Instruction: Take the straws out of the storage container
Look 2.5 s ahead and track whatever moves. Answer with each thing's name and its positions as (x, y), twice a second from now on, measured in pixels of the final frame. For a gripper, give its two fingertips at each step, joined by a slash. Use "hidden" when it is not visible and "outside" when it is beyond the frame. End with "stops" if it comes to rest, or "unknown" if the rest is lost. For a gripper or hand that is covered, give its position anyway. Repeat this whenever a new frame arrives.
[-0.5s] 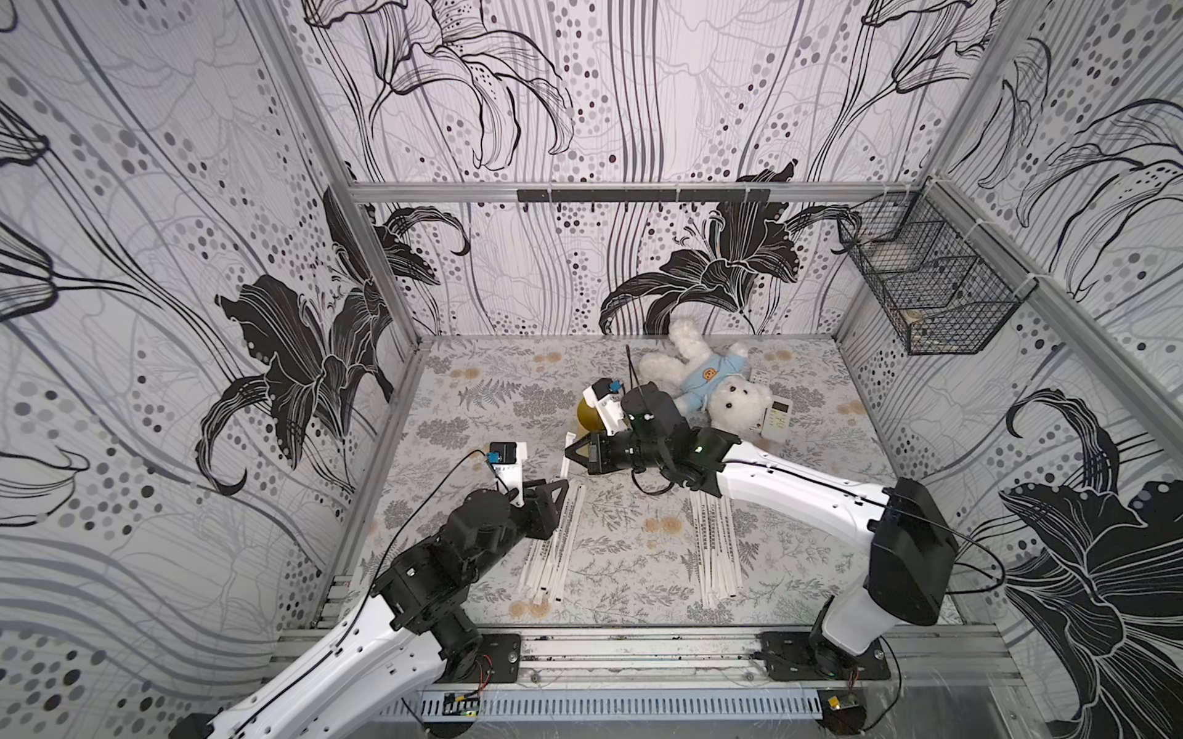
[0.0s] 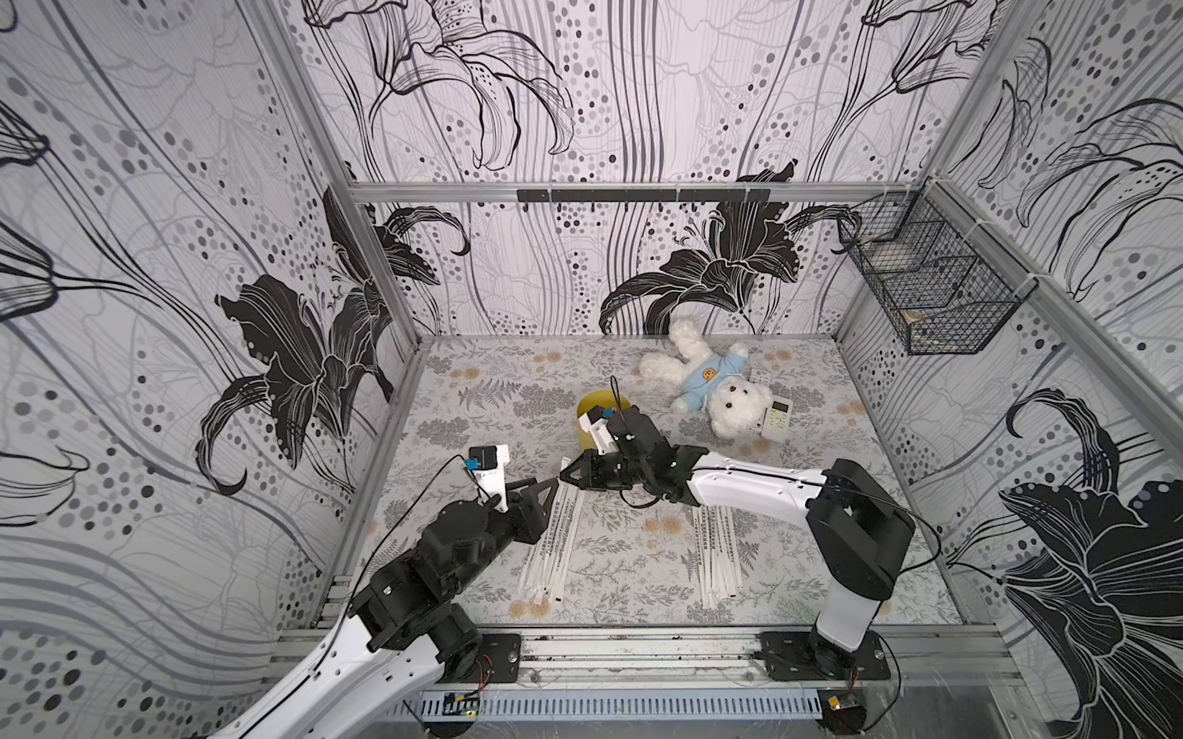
robot's left gripper: (538, 482)/(557, 484) (538, 482)/(557, 484) (543, 479)/(562, 480) (471, 444)/(493, 438) (462, 438)/(485, 433) (457, 431)/(498, 425)
robot's right gripper: (559, 472)/(560, 472) (556, 479)/(567, 480) (569, 466)/(584, 463) (788, 426)/(817, 436) (781, 420)/(812, 422) (775, 433)/(818, 435)

